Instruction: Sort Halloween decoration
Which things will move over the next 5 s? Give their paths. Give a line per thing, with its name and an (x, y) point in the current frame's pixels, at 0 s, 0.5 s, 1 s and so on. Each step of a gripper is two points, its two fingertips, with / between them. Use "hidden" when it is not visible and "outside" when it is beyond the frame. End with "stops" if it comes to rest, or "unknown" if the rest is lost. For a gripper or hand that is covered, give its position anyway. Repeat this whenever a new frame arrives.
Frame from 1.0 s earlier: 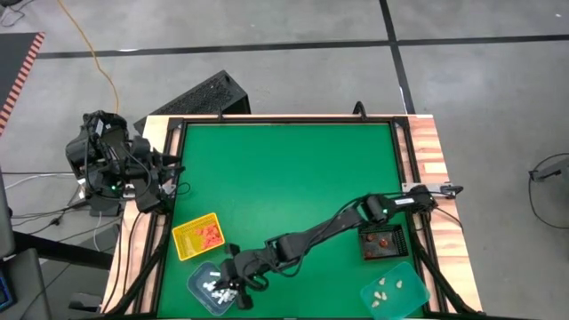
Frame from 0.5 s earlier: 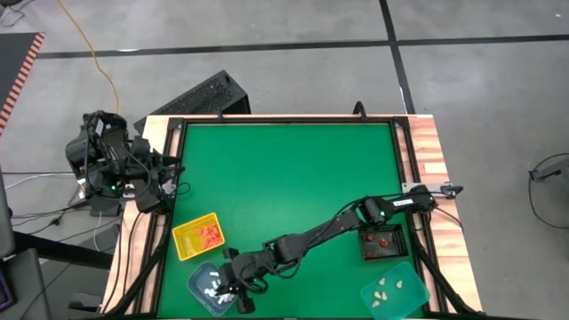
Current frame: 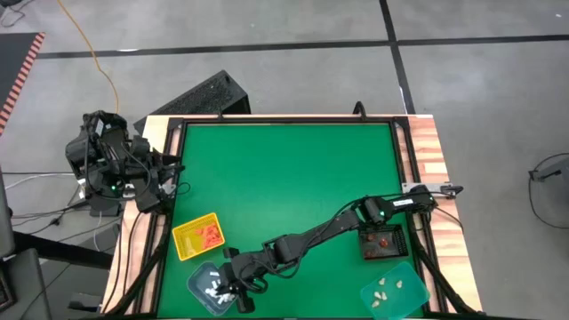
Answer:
robot's left gripper: (182, 160)/(185, 169) (182, 160)/(185, 169) (181, 174)/(183, 183) (183, 166)/(182, 179) (166, 151)/(158, 167) (167, 143)/(159, 157) (168, 137)/(161, 150) (190, 165)/(188, 176) (197, 219)/(187, 229) (183, 242)/(167, 252) (175, 256)/(159, 266)
robot's right gripper: (217, 295)/(217, 293) (215, 294)/(214, 283) (209, 283)/(210, 275) (211, 251)/(208, 242) (292, 185)/(290, 173) (351, 155)/(351, 143) (384, 159)/(383, 149) (381, 166)/(381, 158) (372, 175)/(372, 166) (361, 182)/(361, 174) (353, 187)/(353, 179)

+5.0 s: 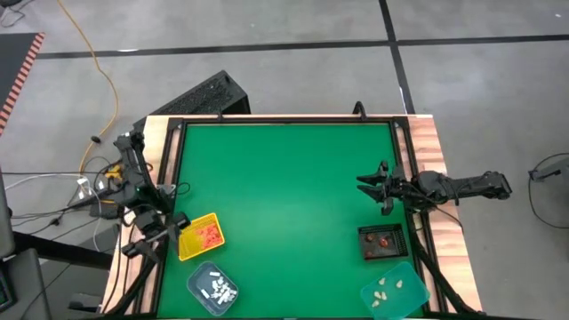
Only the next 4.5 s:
robot's left gripper: (175, 256)/(159, 266) (187, 251)/(173, 263) (199, 239)/(187, 252) (215, 223)/(204, 235) (225, 190)/(222, 203) (225, 187)/(223, 198) stops

